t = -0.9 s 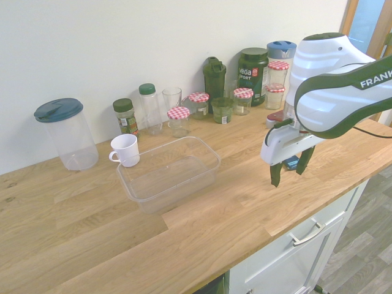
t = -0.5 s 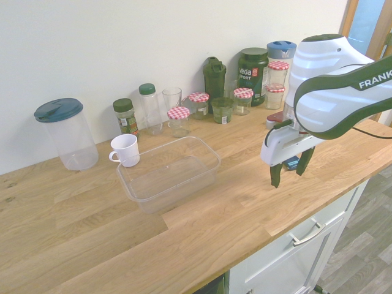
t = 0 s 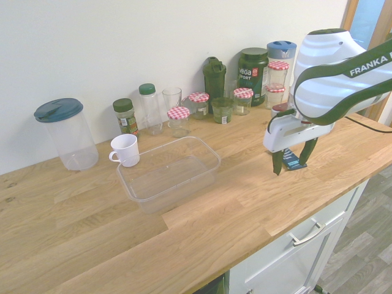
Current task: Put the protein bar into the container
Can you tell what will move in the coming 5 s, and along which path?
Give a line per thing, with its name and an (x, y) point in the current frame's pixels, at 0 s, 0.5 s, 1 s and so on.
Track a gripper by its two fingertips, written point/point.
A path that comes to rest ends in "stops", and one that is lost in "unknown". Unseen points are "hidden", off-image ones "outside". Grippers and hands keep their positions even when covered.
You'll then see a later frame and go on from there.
blue protein bar: (288, 157) (288, 157) (288, 157) (288, 157) (288, 158) (286, 158) (284, 153) (281, 147) (262, 147) (229, 148) (203, 163)
robot gripper: (277, 175)/(301, 165) (267, 159)/(290, 151) (268, 157)/(290, 151) (270, 159)/(292, 153) (271, 160)/(292, 153) (274, 158)/(289, 153) (272, 152)/(285, 147) (269, 147)/(281, 141) (250, 146)/(262, 141) (217, 146)/(230, 140) (192, 161)/(205, 155)

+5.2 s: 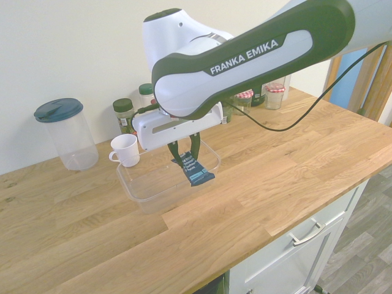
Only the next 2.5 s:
blue protein bar: (193, 169) (192, 173) (183, 166) (183, 170) (183, 173) (183, 176)
robot gripper: (182, 167)/(195, 161) (181, 170)/(194, 165) (173, 162)/(185, 157) (172, 164)/(185, 160) (171, 166)/(185, 162) (170, 168)/(186, 164)

